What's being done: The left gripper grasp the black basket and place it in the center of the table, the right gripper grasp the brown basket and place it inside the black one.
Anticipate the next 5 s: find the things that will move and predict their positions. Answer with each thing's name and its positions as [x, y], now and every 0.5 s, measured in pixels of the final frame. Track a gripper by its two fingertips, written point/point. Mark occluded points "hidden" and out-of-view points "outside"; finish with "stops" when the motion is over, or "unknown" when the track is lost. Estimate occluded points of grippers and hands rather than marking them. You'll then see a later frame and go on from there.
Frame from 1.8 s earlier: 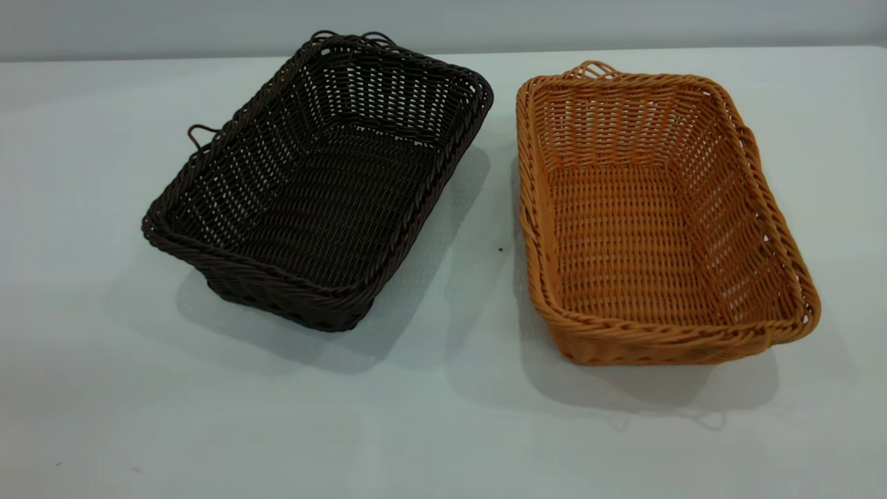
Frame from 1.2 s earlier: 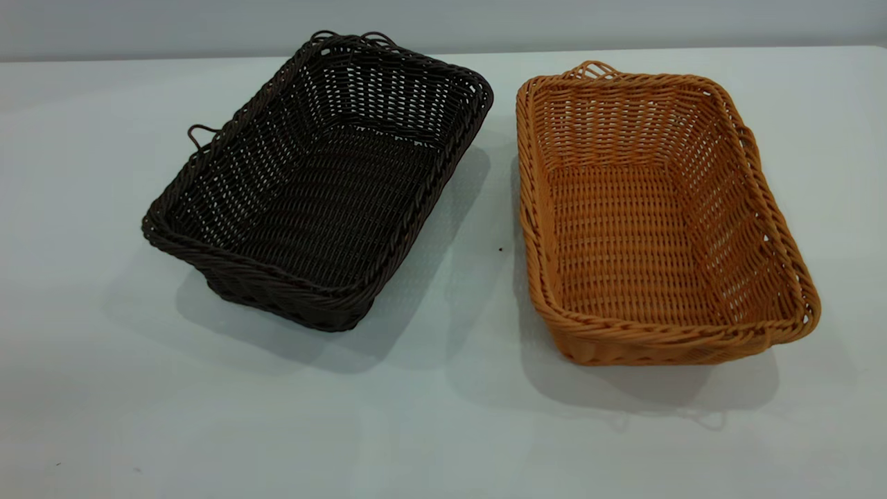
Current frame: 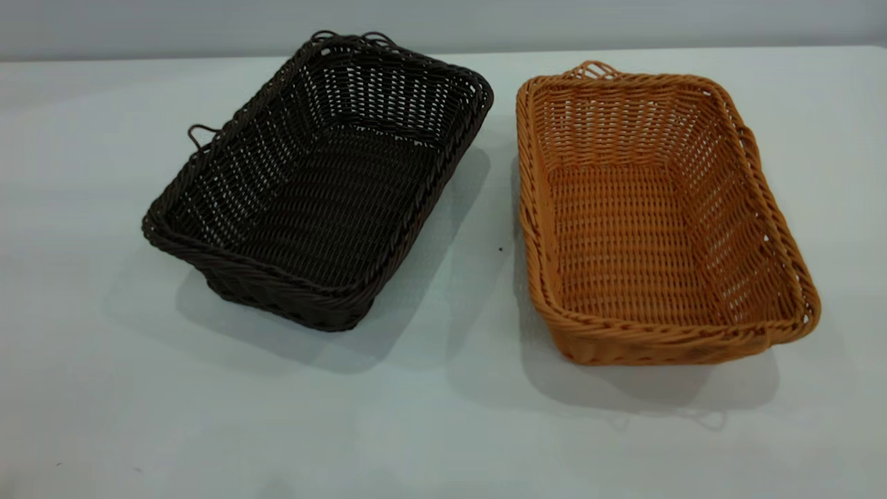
black wicker basket: [320, 183] [320, 183] [320, 183] [320, 175] [318, 135] [317, 95] [312, 87] [311, 113] [345, 177] [397, 231] [404, 237]
brown wicker basket: [660, 218] [660, 218] [660, 218] [660, 217] [659, 216] [659, 215] [638, 203] [681, 130] [785, 23] [780, 15] [725, 26]
robot's left gripper: outside outside outside/[239, 9] [286, 106]/[333, 117] [329, 109]/[335, 111] outside outside outside [462, 85]/[463, 92] [515, 134]/[516, 152] [450, 18]/[472, 51]
robot's right gripper: outside outside outside outside [757, 184]/[828, 257] [599, 291]/[642, 361] [622, 332]/[644, 362] [785, 211]/[789, 217] [873, 86]/[876, 93] [863, 71]/[865, 79] [850, 77]/[852, 85]

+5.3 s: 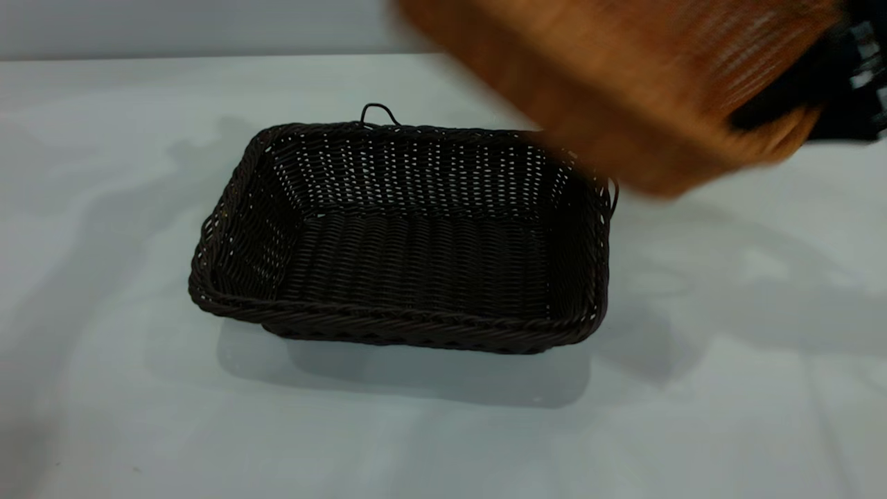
brown wicker basket: [624, 55] [404, 133] [394, 186] [398, 202] stops
robot's right gripper: [745, 120]/[749, 128] [596, 189]/[603, 194] [575, 222]/[583, 225] [553, 221]/[610, 242] [626, 26]/[695, 34] outside outside outside outside outside outside

